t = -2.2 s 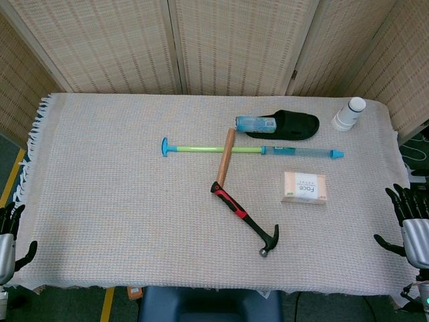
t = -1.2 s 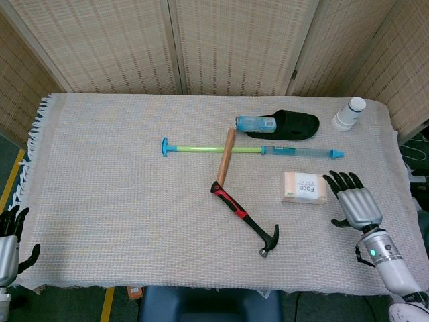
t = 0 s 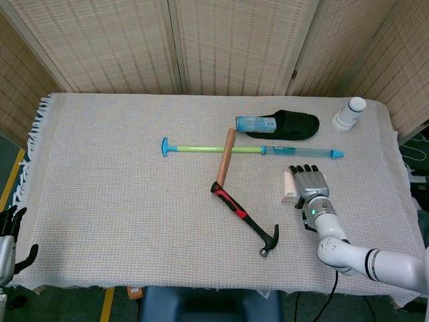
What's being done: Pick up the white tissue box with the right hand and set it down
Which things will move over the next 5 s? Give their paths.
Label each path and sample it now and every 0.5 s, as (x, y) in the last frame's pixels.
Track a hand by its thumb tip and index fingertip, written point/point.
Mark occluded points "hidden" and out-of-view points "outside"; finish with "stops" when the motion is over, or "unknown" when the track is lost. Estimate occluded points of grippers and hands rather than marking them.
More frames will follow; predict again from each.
white tissue box: (304, 187) (306, 191) (290, 179) (292, 162) (278, 186) (281, 187) stops
right hand: (296, 207)/(290, 167) (296, 205)/(291, 175) (280, 192)/(282, 163) (294, 172)/(304, 142) (281, 194)/(285, 164) (284, 196)/(288, 164) (287, 200)/(288, 162) (286, 203)/(286, 160) (285, 205)/(282, 157) (293, 203)/(288, 156) (292, 201)/(287, 156)

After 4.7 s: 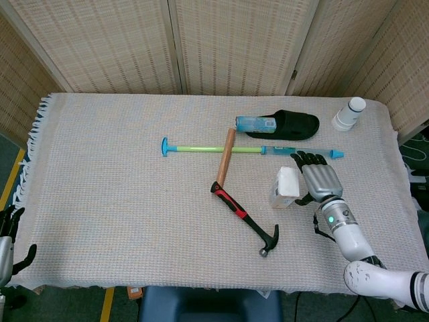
white tissue box: (284, 188) (284, 188) (284, 188) (284, 188) (284, 188) (282, 183) (262, 169) (271, 175) (279, 183) (285, 189) (290, 191)
right hand: (296, 201)/(291, 155) (290, 201)/(284, 156) (287, 200)/(283, 155) (287, 199)/(283, 158) (287, 198)/(284, 164) (284, 192)/(284, 162) (277, 179)/(281, 149) (286, 186)/(290, 157) (295, 193)/(297, 166) (302, 201)/(301, 172) (307, 203)/(306, 168)

